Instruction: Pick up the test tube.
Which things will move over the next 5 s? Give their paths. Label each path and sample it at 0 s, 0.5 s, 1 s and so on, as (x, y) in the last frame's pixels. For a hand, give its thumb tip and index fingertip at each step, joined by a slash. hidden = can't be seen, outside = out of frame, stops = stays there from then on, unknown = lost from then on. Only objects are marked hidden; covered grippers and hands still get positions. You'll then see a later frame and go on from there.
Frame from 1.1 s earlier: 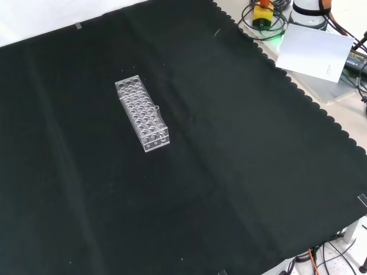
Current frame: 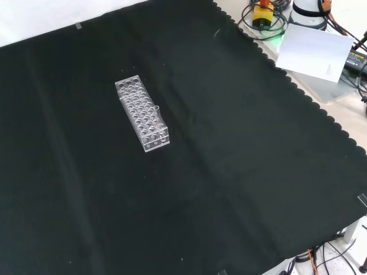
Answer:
white robot hand: outside (197, 13)/(147, 3) (192, 29)/(144, 24) (186, 48)/(140, 48) (179, 65)/(136, 68) (173, 80)/(134, 86) (173, 91)/(138, 99) (173, 100)/(141, 109) (172, 105)/(144, 114) (169, 108)/(147, 116) (166, 111)/(150, 117)

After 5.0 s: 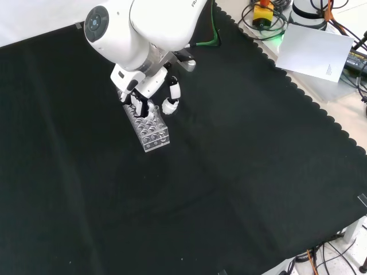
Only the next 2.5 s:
clear test tube: (159, 123) (159, 123) (155, 116) (154, 111) (153, 105) (151, 99)
white robot hand: (166, 111)/(150, 117) (162, 111)/(153, 113) (157, 104)/(148, 108) (155, 99)/(146, 103) (154, 93)/(145, 97) (153, 87)/(143, 90)

